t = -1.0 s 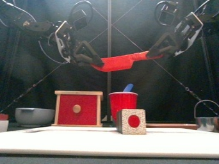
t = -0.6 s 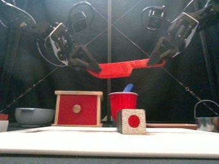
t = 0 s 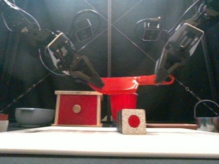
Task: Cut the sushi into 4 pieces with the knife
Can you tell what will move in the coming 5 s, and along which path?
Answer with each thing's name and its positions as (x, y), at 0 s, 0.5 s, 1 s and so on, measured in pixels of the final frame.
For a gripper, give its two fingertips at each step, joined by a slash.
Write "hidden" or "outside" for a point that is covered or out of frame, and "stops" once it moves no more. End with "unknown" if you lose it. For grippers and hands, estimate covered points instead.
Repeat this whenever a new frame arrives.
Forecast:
red plastic knife: (128, 85) (131, 98) (133, 101) (133, 102) (131, 108) (134, 119) (131, 117) (131, 97) (132, 95) (134, 99) (135, 106)
robot's left gripper: (91, 78)/(90, 75) (92, 86)/(91, 84) (94, 94)/(93, 93) (91, 98)/(90, 97) (89, 101)/(87, 99) (89, 113)/(88, 112) (93, 112)/(92, 111) (93, 89)/(92, 87) (91, 88)/(89, 85) (92, 91)/(90, 89) (91, 98)/(89, 95)
robot's right gripper: (159, 74)/(159, 75) (165, 90)/(164, 91) (165, 96)/(164, 96) (163, 93)/(162, 93) (165, 94)/(164, 95) (170, 111)/(169, 111) (164, 110)/(163, 110) (160, 80)/(159, 80) (167, 82)/(166, 83) (169, 91)/(168, 92) (170, 91)/(169, 91)

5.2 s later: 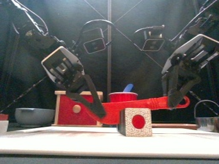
red plastic knife: (135, 110) (135, 114) (136, 116) (137, 108) (138, 100) (139, 95) (141, 96) (141, 104) (141, 113) (142, 120) (141, 120)
robot's left gripper: (90, 100)/(88, 98) (89, 110)/(86, 109) (93, 110)/(91, 109) (92, 87)/(90, 85) (92, 83)/(89, 80) (91, 89)/(88, 86) (90, 91)/(87, 88) (90, 90)/(87, 87) (88, 97)/(85, 94) (86, 112)/(82, 111) (90, 116)/(87, 115)
robot's right gripper: (172, 95)/(171, 95) (174, 105)/(173, 105) (169, 107)/(168, 107) (166, 88)/(165, 89) (176, 83)/(175, 84) (180, 85)/(179, 86) (180, 90)/(179, 90) (180, 90)/(179, 90) (180, 92)/(178, 93) (181, 109)/(180, 109) (179, 110)/(177, 110)

